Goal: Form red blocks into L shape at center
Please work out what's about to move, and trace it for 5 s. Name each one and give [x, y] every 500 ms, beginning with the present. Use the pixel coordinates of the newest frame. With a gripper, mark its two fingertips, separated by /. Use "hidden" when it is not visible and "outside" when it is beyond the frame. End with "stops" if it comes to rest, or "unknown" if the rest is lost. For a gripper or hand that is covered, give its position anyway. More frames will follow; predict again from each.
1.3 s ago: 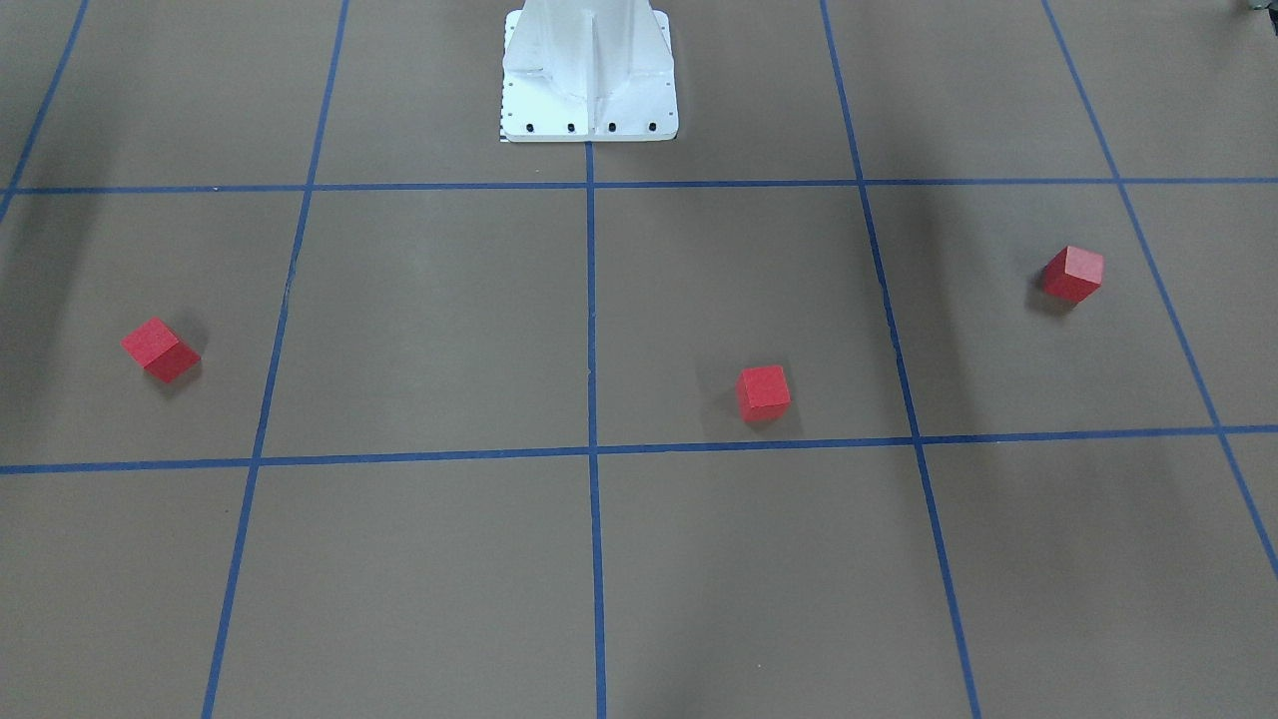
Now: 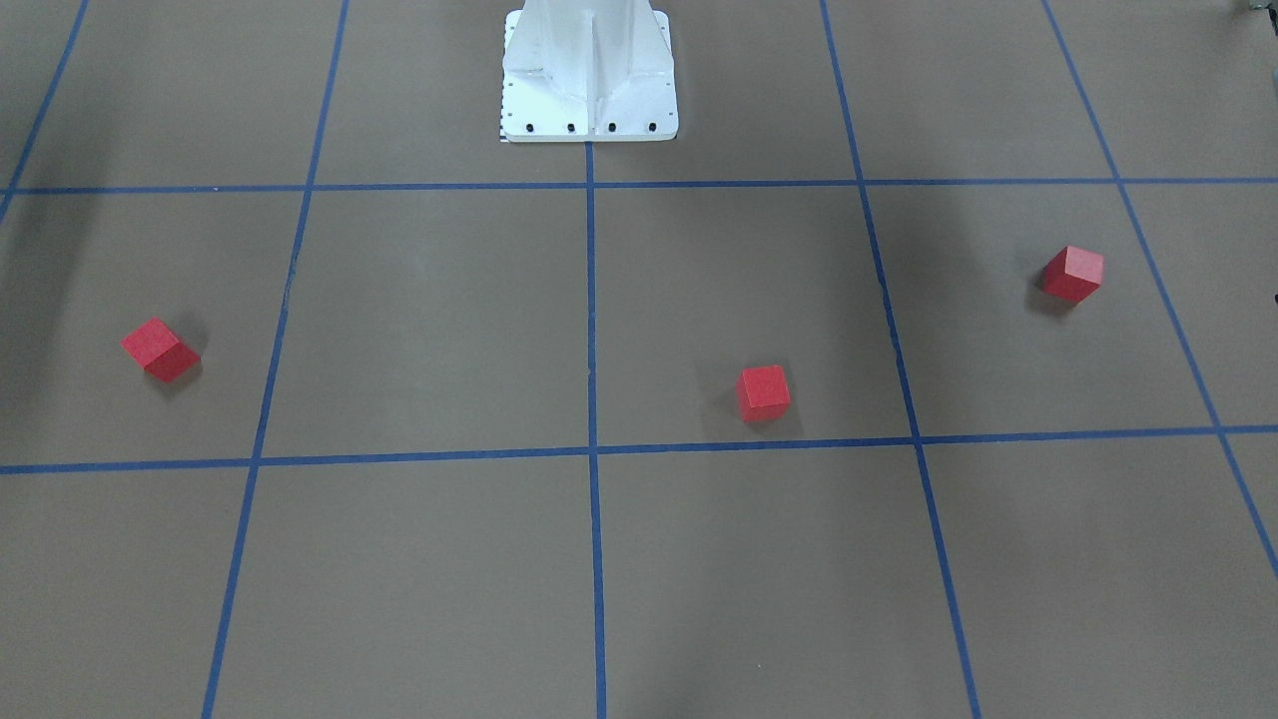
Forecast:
red block: [763, 393] [763, 393] [763, 393] [763, 393] [763, 393] [763, 393] [752, 399] [722, 413] [693, 427] [662, 423] [631, 394]
robot's left gripper: outside [1256, 362]/[1168, 340] [1009, 367]/[928, 360] [843, 357]/[769, 356] [814, 377]/[741, 378] [807, 388]/[736, 390] [800, 384]/[732, 387] [779, 387]/[739, 388] [757, 401]/[714, 402] [664, 422]/[619, 426] [622, 383]/[578, 386]

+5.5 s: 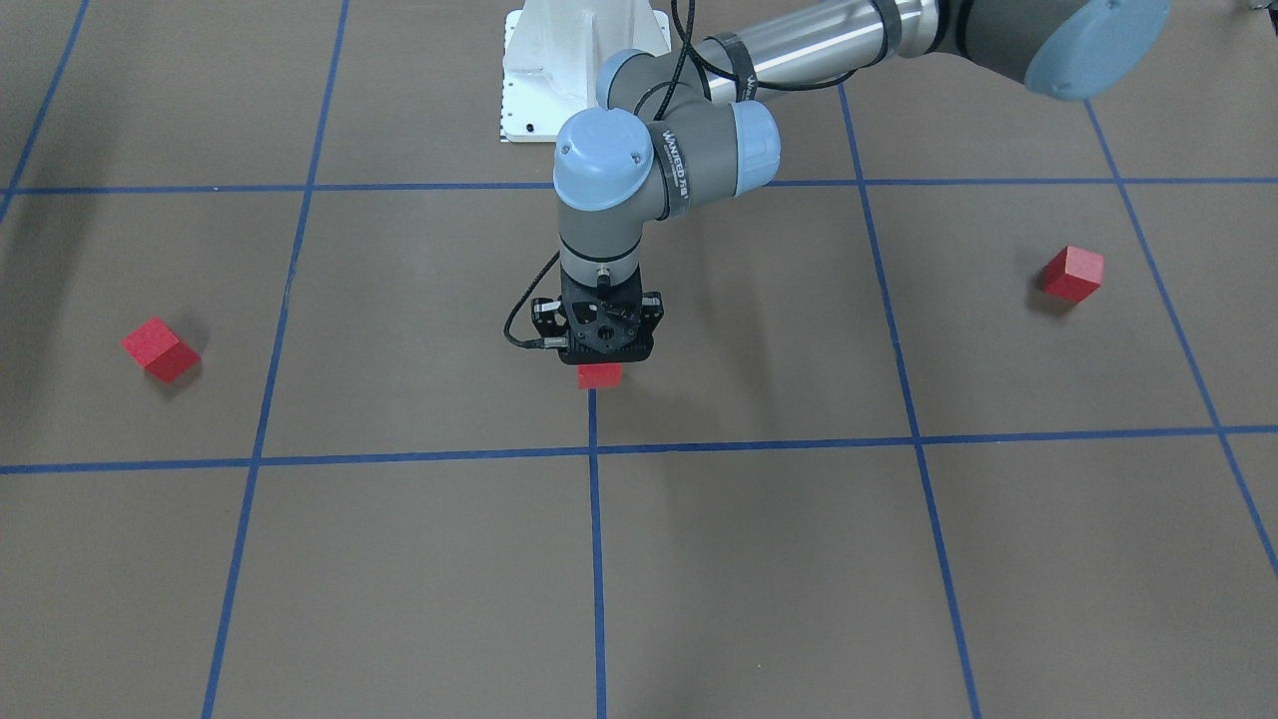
red block: [599, 364] [593, 351] [587, 339] stops
robot's left gripper: [616, 354]/[575, 356] [612, 343]/[571, 344] [604, 331]/[565, 332] [607, 329]/[568, 330] [612, 328]/[566, 328] [621, 321]/[549, 319] [740, 338]/[658, 339] [990, 361]/[900, 360] [1053, 357]/[963, 355] [1111, 357]/[1018, 353] [1122, 356]/[1028, 351]
robot's right gripper: outside outside outside outside outside outside outside outside [92, 264]/[18, 307] [160, 281]/[89, 324] [185, 314]/[117, 358]

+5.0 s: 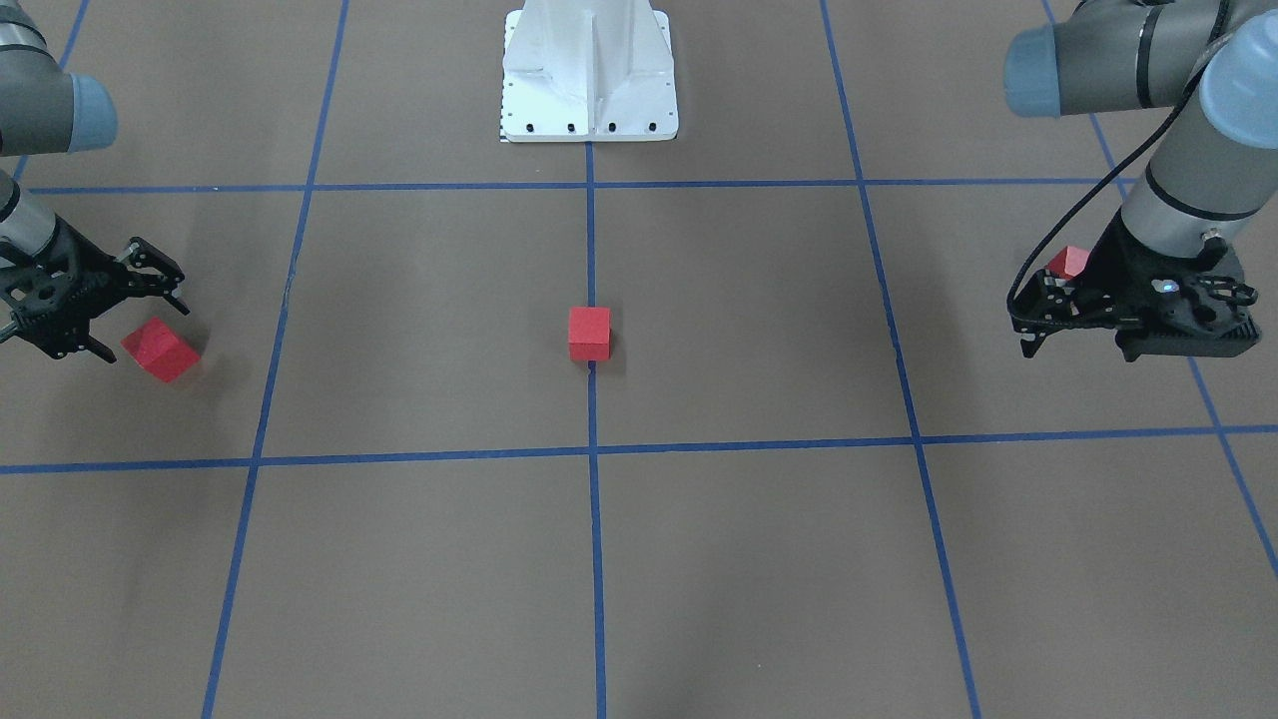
red block: [162, 352] [162, 352] [162, 352] [156, 348] [145, 343] [264, 309] [437, 262] [504, 260] [549, 269] [587, 277] [586, 283]
robot's left gripper: [1122, 356]/[1028, 351] [1121, 355]/[1028, 350] [1121, 355]/[1027, 350] [1119, 354]/[1026, 349] [1118, 350]/[1024, 345] [1128, 338]/[1035, 332] [1142, 322]/[1049, 316] stops
robot's right gripper: [184, 313]/[116, 357] [181, 322]/[113, 366] [194, 332]/[129, 375] [199, 335]/[144, 372] [174, 339]/[137, 364] [224, 320]/[181, 344] [447, 265]/[405, 280] [584, 219]/[544, 227] [630, 255]/[591, 259] [604, 283]/[567, 283] [599, 291]/[562, 290]

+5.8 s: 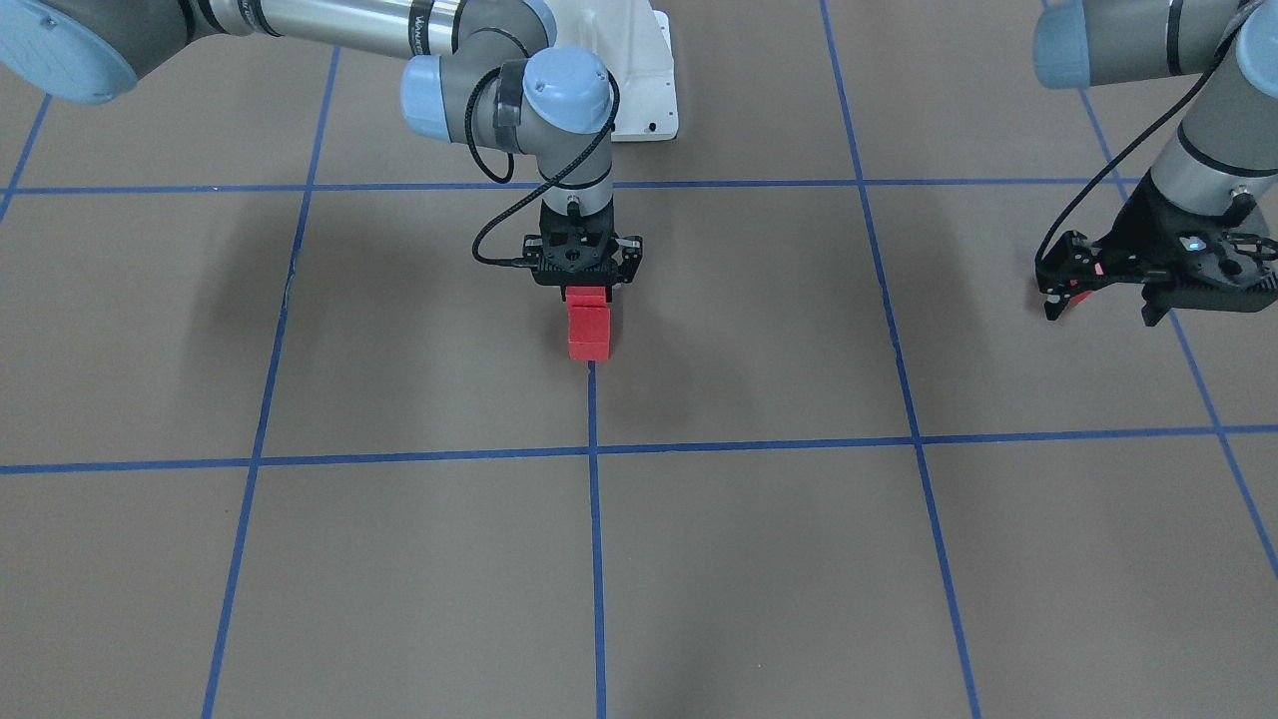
robot's left gripper: [1143, 321]/[1052, 314] [1143, 320]/[1052, 314] [1143, 320]/[1052, 314] [1143, 320]/[1052, 314] [1142, 321]/[1051, 314] [1142, 321]/[1051, 314] [1153, 301]/[1063, 295] [1171, 273]/[1088, 269] [1173, 267]/[1100, 258] [1112, 267]/[1045, 256] [1118, 261]/[1051, 248]
robot's right gripper: [606, 299]/[568, 299] [607, 302]/[569, 302] [605, 304]/[568, 304] [605, 307]/[567, 307] [610, 308]/[560, 307] [615, 308]/[554, 308] [606, 303]/[533, 302] [514, 310]/[436, 312] [435, 334]/[354, 341] [393, 345]/[309, 354] [384, 346]/[300, 357]

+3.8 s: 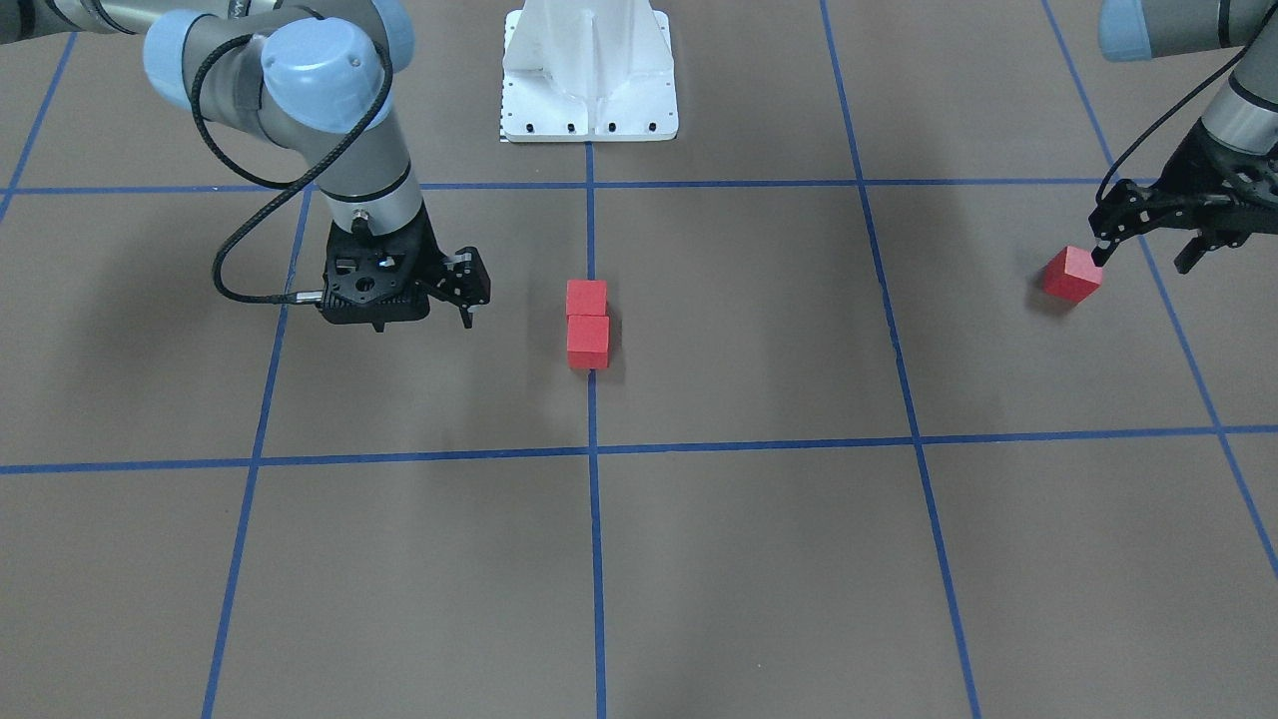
red block: [1072, 274] [1072, 274] [1072, 274] [1072, 274] [1072, 274] [1072, 274] [1072, 274] [1070, 274] [1065, 275] [1033, 292] [962, 332]
robot's left gripper: [1176, 270]/[1098, 263] [1140, 267]/[1071, 257] [1110, 265]/[1043, 253] [1122, 262]/[1057, 249] [1123, 273]/[1058, 259] [1120, 274]/[1056, 260] [1114, 274]/[1050, 259] [1109, 274]/[1046, 259] [1089, 277]/[1047, 267] [1050, 283]/[1015, 276] [967, 323]/[936, 331]
robot's right gripper: [467, 324]/[387, 327] [410, 341]/[327, 350] [386, 345]/[302, 356] [382, 346]/[298, 357] stops

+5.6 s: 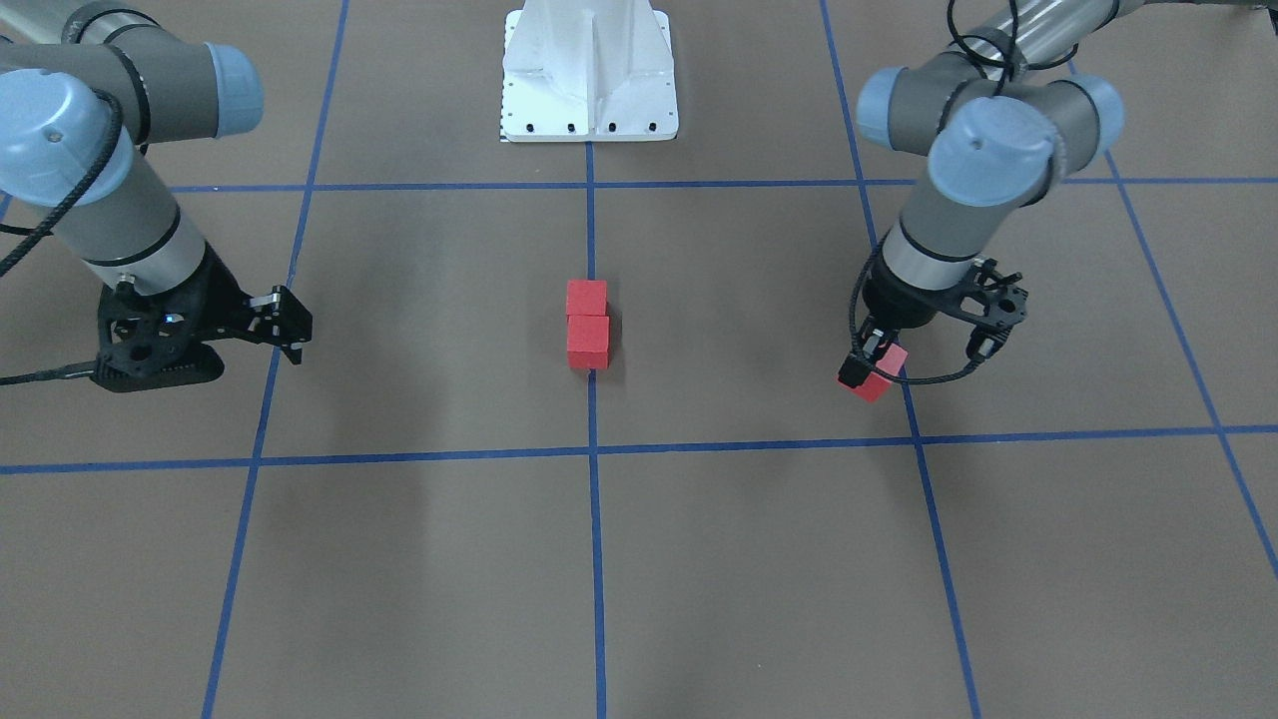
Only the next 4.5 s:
red block: [875, 372] [806, 365] [737, 359] [670, 353] [657, 344] [655, 342] [650, 341] [642, 340] stops
robot's left gripper: [868, 352]/[849, 382] [779, 345]/[769, 380] [708, 360]/[707, 398] [656, 342]/[656, 379] [645, 333]/[645, 369] [645, 334]/[644, 370] [639, 331]/[638, 368] [630, 330]/[628, 367] stops
robot's right gripper: [300, 358]/[212, 368] [189, 363]/[95, 380] [151, 356]/[56, 376] [149, 355]/[55, 376] [149, 348]/[55, 370] [152, 338]/[59, 361] stops

